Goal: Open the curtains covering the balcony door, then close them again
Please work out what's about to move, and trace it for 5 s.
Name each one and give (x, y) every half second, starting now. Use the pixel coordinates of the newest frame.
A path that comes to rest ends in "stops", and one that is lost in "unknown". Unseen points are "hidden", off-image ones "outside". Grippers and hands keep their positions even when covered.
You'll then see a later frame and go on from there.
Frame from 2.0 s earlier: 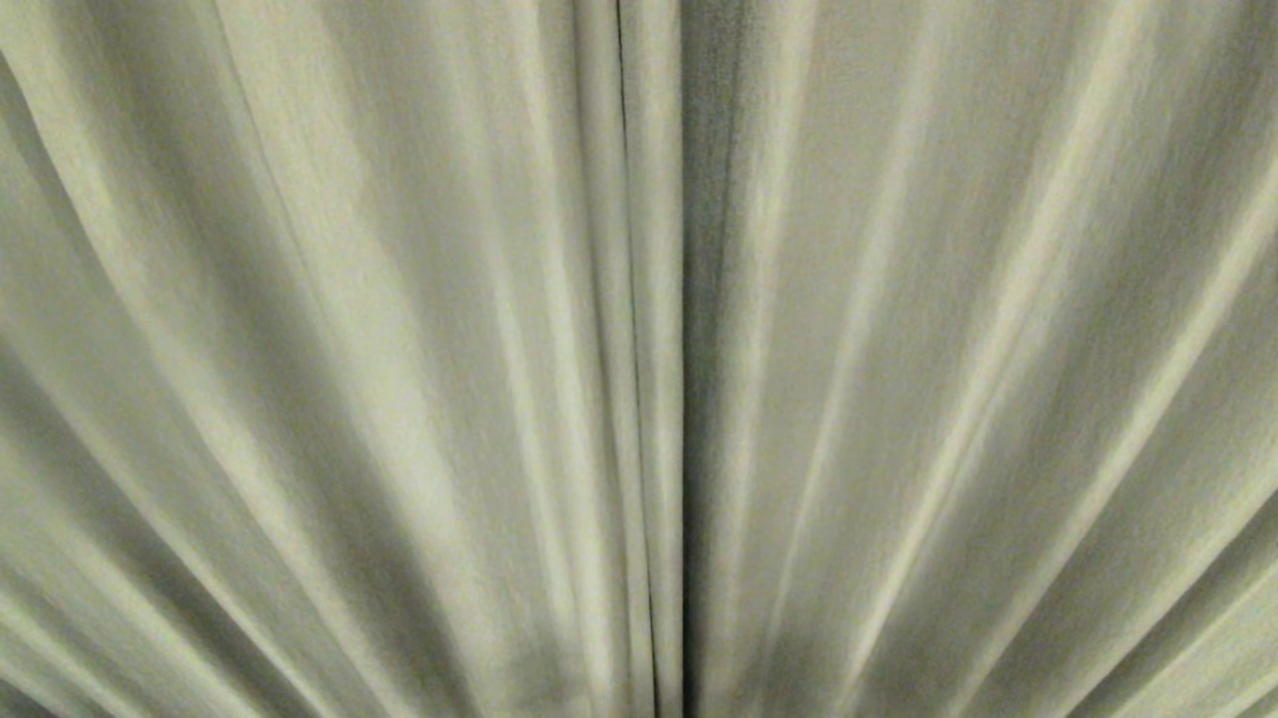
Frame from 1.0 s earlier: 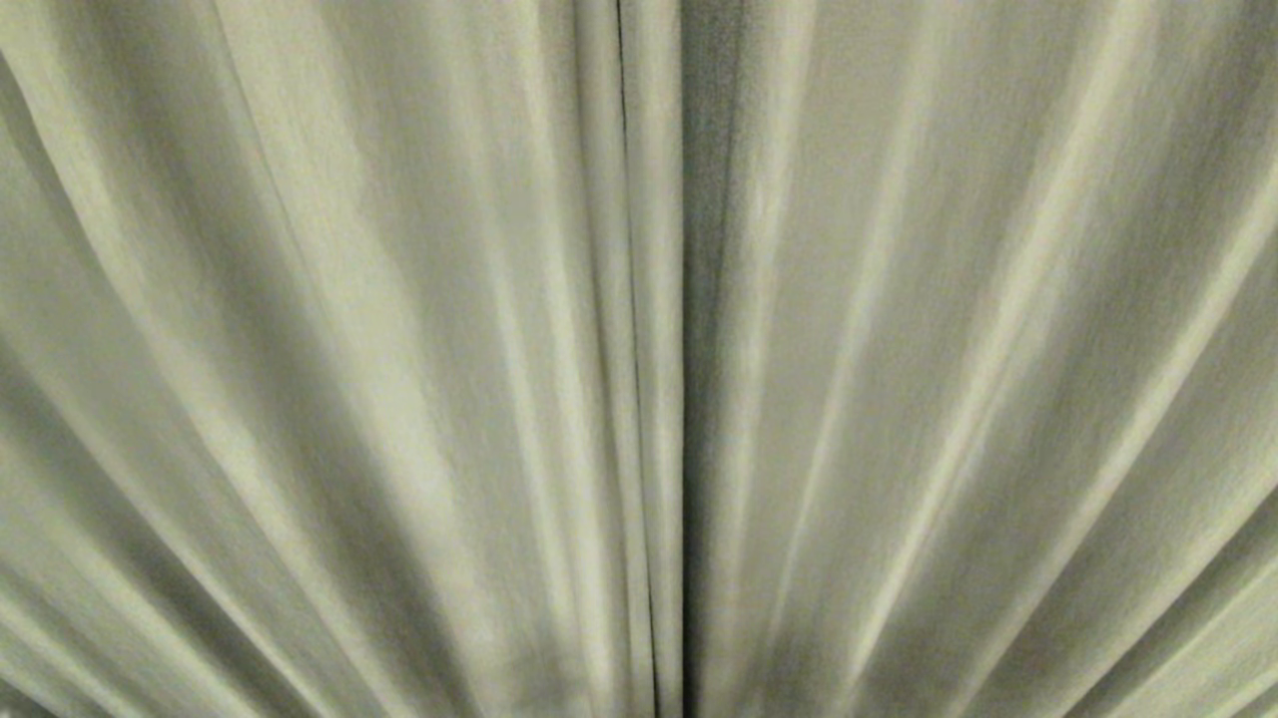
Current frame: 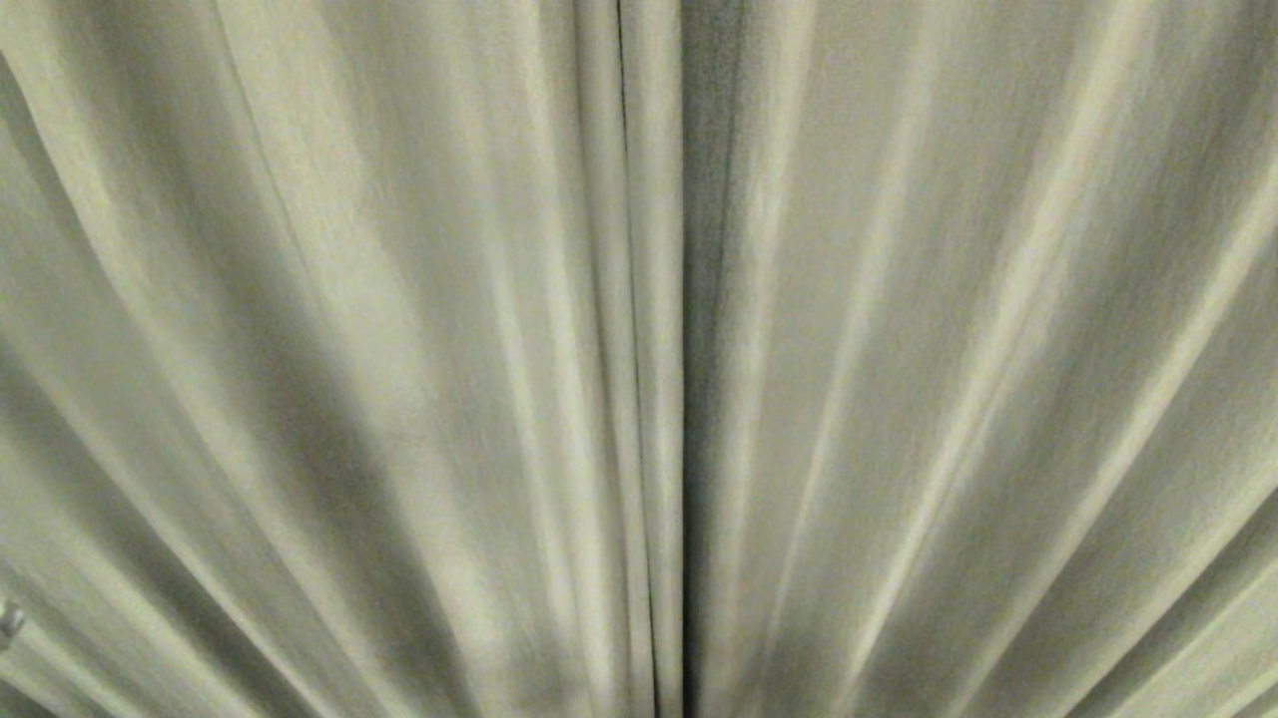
beige pleated curtain panel: (319, 359) (319, 359) (319, 359) (319, 359) (319, 359) (319, 359) (319, 359) (319, 359) (315, 362) (301, 368) (279, 375)
robot's left gripper: outside (88, 647) (296, 461) (436, 355) (509, 329) (558, 298) (573, 233) (573, 212) (566, 218) (544, 191) (445, 159)

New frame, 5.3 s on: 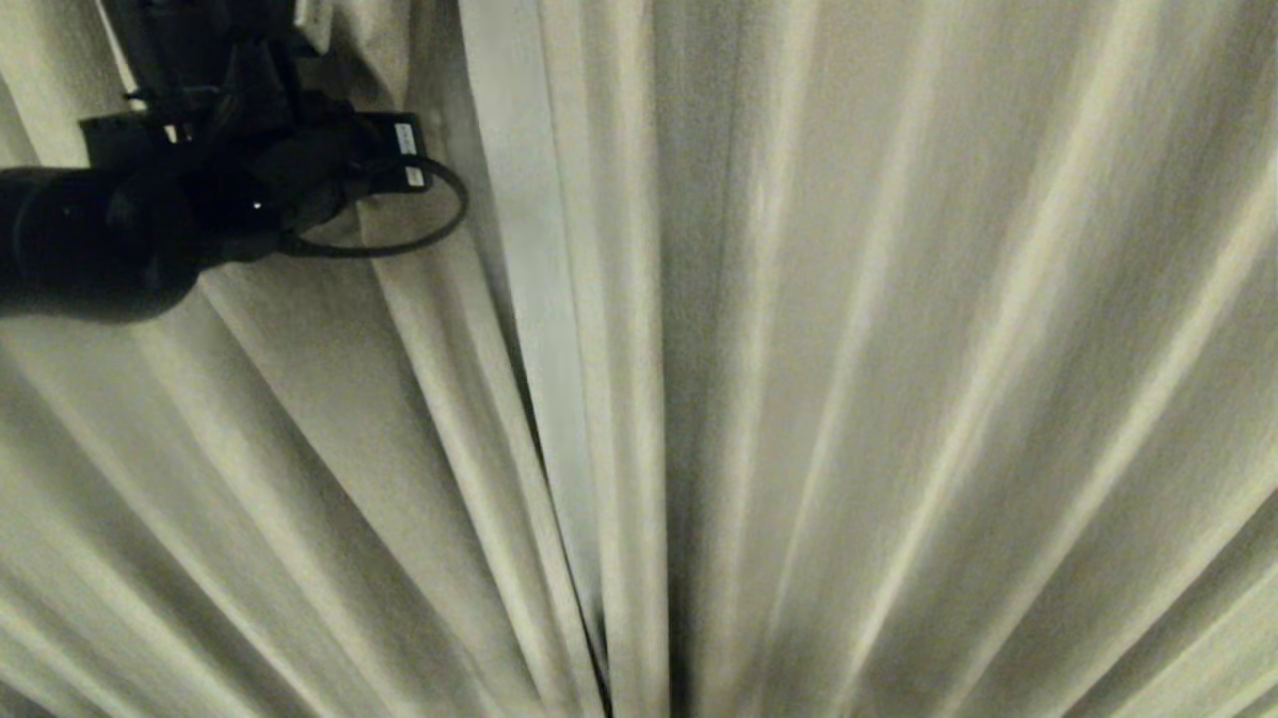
beige pleated curtain panel: (268, 379) (235, 395) (202, 410) (172, 425) (151, 433) (130, 442) (122, 442) (133, 430) (151, 417) (179, 402) (201, 391)
robot's left gripper: (388, 158) (277, 155) (202, 170) (112, 189) (41, 201) (0, 256) outside outside (32, 390) (98, 504) (140, 514)

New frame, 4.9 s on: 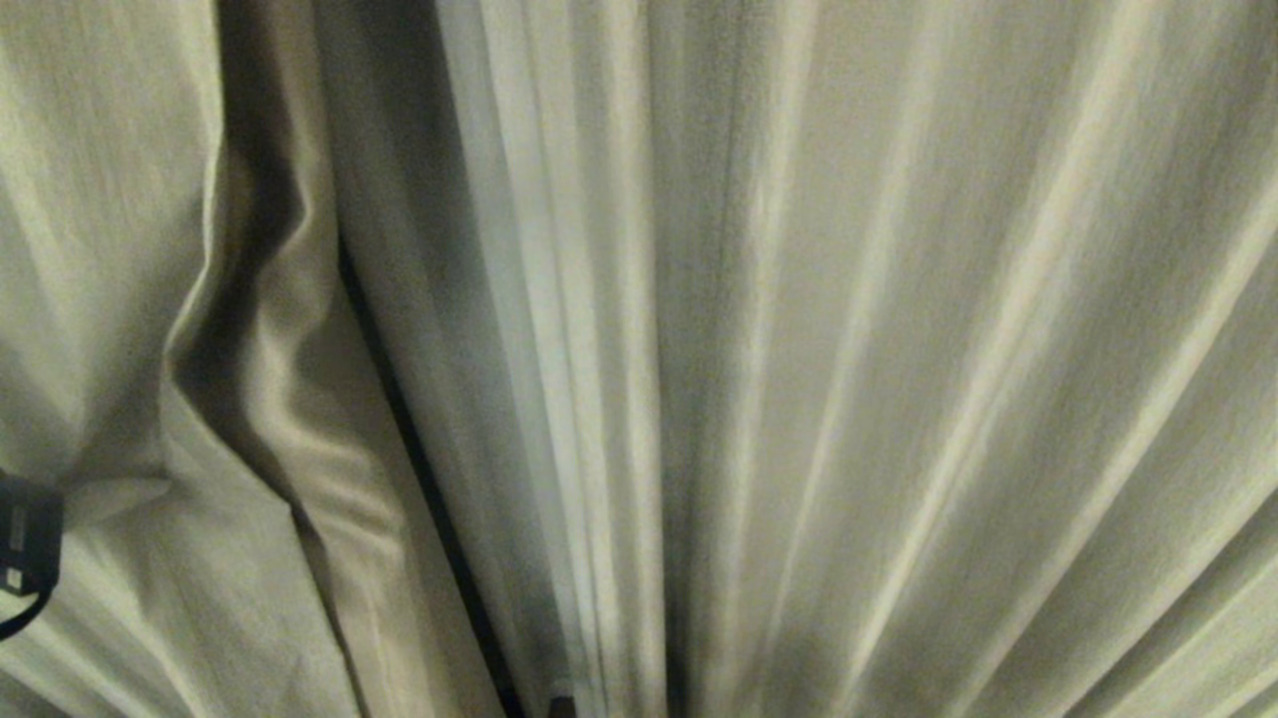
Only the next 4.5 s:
robot's left gripper: (127, 515) (177, 577) (141, 689) outside outside outside outside outside stops

